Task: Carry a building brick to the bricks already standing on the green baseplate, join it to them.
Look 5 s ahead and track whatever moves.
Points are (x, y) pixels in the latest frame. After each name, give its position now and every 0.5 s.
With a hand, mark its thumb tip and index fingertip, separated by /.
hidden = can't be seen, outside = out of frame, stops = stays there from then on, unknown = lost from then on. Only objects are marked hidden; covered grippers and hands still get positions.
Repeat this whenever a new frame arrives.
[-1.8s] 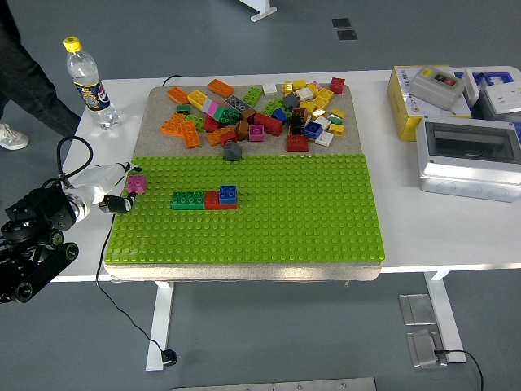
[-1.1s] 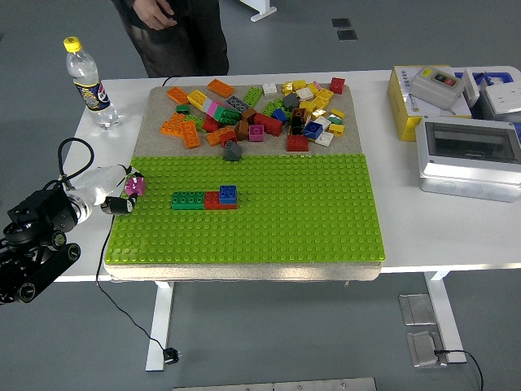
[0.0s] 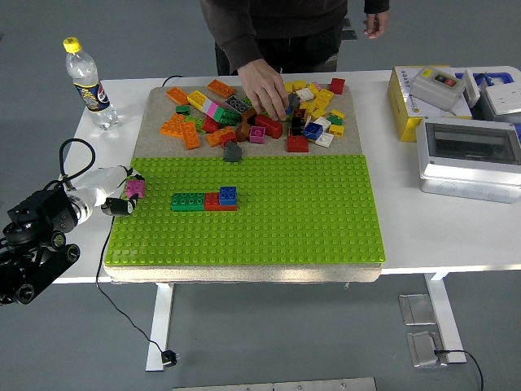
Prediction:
pink square brick: (135, 188) (135, 188) (137, 180) (166, 174) (188, 184) (202, 193) (208, 194) (211, 195) stops
blue square brick: (285, 111) (216, 54) (177, 77) (146, 126) (141, 165) (142, 186) (144, 186) stops
white and black robot hand: (137, 195)/(143, 179) (137, 195)/(143, 179) (139, 187)/(145, 170) (167, 182)/(173, 164) (190, 191)/(195, 174) (203, 199)/(208, 183) (209, 200)/(215, 184) (213, 201)/(218, 185) stops
human hand on the left: (287, 106)/(285, 120) (225, 55)/(213, 64) (189, 72)/(175, 88) (152, 119)/(140, 135) (145, 152)/(129, 167) (167, 96)/(154, 105) (204, 43)/(195, 53) (104, 44)/(98, 55) outside outside outside
human hand on the right: (367, 33)/(370, 37) (339, 46)/(343, 52) (333, 42)/(337, 47) (330, 34)/(333, 40) (320, 27)/(324, 31) (314, 38)/(317, 43) outside outside outside outside outside

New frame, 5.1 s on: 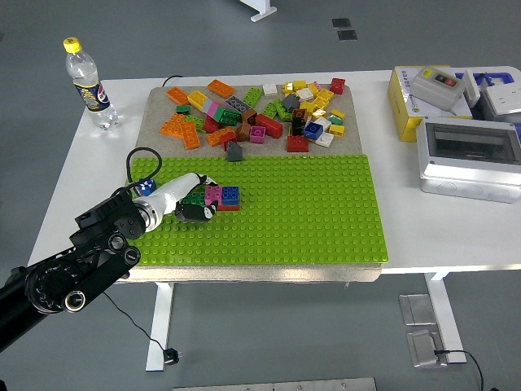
white and black robot hand: (217, 202)/(218, 185) (217, 200)/(221, 173) (217, 206)/(221, 179) (217, 206)/(221, 180) (215, 199)/(219, 174) (215, 195)/(217, 176) (220, 196)/(218, 184) (220, 198)/(218, 187) (217, 198)/(215, 187) (220, 200)/(218, 191) (218, 201)/(217, 191)

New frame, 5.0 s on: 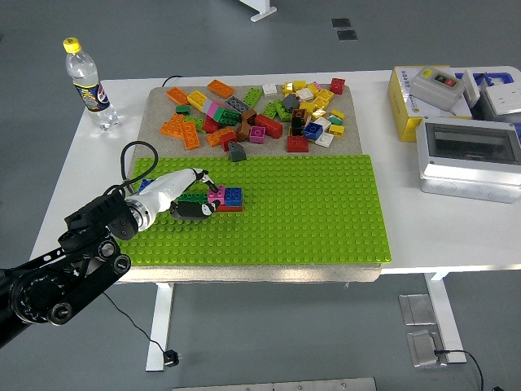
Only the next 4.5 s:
white and black robot hand: (218, 201)/(217, 191) (219, 202)/(218, 193) (219, 202)/(218, 194) (220, 196)/(220, 188) (214, 184)/(214, 176) (173, 169)/(173, 163) (119, 167)/(119, 161) (123, 169)/(123, 152) (121, 186)/(125, 162) (128, 180)/(132, 156)

